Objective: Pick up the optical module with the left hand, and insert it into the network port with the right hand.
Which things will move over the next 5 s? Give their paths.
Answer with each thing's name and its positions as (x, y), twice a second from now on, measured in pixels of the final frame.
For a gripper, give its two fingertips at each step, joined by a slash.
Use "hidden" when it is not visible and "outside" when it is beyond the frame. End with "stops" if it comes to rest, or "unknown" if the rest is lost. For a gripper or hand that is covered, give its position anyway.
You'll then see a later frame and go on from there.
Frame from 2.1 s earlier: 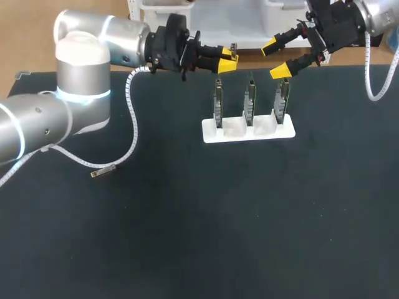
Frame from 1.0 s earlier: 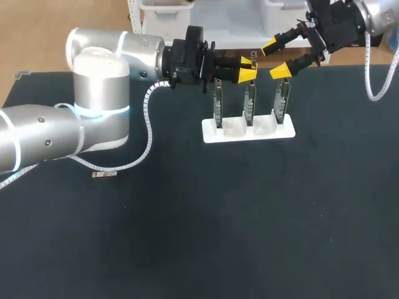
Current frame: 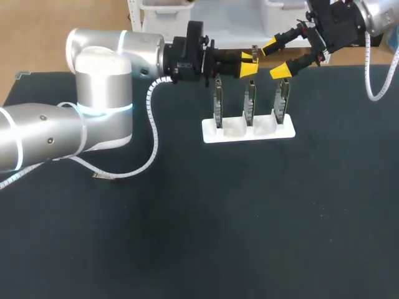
robot's right gripper: (271, 74)/(263, 52) (271, 74)/(263, 52) (271, 74)/(263, 52) (271, 74)/(263, 52) (271, 74)/(263, 52) (271, 74)/(263, 52) (267, 63)/(263, 41) (260, 64)/(258, 41) (252, 63)/(250, 39) (252, 60)/(250, 39) (251, 51)/(251, 47)

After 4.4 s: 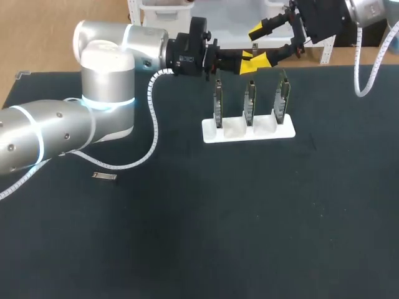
robot's left gripper: (257, 62)/(257, 65) (257, 62)/(257, 65) (257, 56)/(256, 71) (256, 48)/(255, 70) (246, 46)/(245, 66) (239, 53)/(241, 73) (235, 55)/(240, 74) (230, 56)/(236, 75) (234, 63)/(239, 81) (239, 64)/(243, 82) (241, 67)/(246, 85)
robot's right gripper: (253, 62)/(250, 38) (251, 53)/(250, 45) (251, 50)/(250, 46) stops

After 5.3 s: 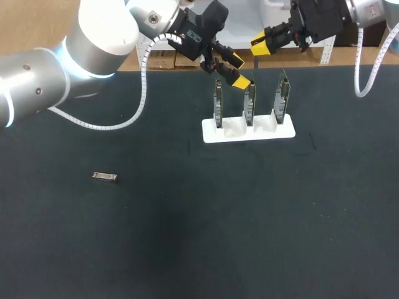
silver optical module: (256, 55) (256, 57) (254, 62) (254, 65) (253, 66) (253, 69) (252, 70) (252, 71) (253, 72) stops
robot's right gripper: (253, 50)/(252, 46) (252, 51)/(251, 47) (251, 60)/(251, 56) (249, 61)/(249, 57) (250, 62)/(249, 59) (250, 65)/(249, 62) (248, 66)/(247, 62) (249, 66)/(248, 63) (249, 67)/(249, 64) stops

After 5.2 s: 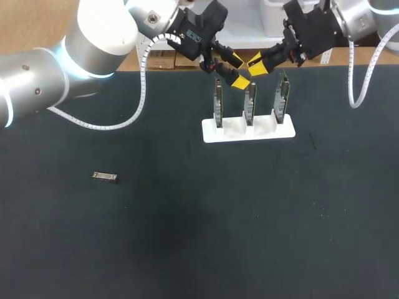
silver optical module: (253, 75) (252, 77) (252, 78) (252, 78) (252, 78) (252, 78) (252, 78) (252, 78) (252, 80) (252, 85) (251, 87)
robot's right gripper: (251, 71)/(250, 68) (251, 75)/(249, 67) (253, 74)/(249, 55) (263, 69)/(259, 49) (264, 63)/(262, 53) (263, 58)/(263, 58) (259, 59)/(259, 59) (253, 63)/(253, 63) (250, 66)/(250, 66) (250, 72)/(250, 72) (250, 75)/(250, 74)

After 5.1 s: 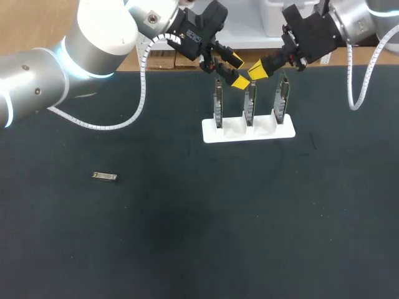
robot's left gripper: (241, 66)/(245, 85) (241, 66)/(245, 85) (241, 66)/(245, 85) (241, 66)/(245, 85) (241, 66)/(245, 85) (241, 66)/(245, 85) (241, 66)/(245, 85) (240, 66)/(245, 84) (232, 55)/(238, 75) (196, 69)/(205, 90) (157, 104)/(169, 124)
robot's right gripper: (250, 75)/(250, 75) (249, 74)/(249, 74) (256, 60)/(256, 60) (288, 55)/(288, 55) (306, 61)/(306, 61) (306, 68)/(306, 68) (305, 69)/(304, 66) (309, 76)/(302, 61) stops

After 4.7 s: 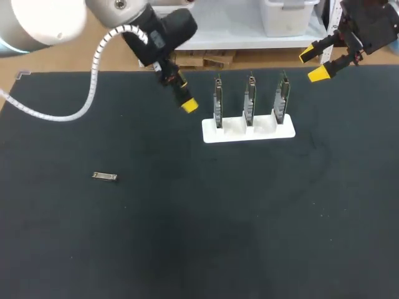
robot's left gripper: (182, 85)/(192, 106) (139, 118)/(149, 139) (107, 139)/(108, 157) (107, 137)/(108, 153) (113, 136)/(106, 160) (100, 155)/(95, 178) (93, 163)/(85, 189) (92, 163)/(86, 187) (93, 157)/(86, 183) (102, 159)/(89, 189) (96, 163)/(82, 195)

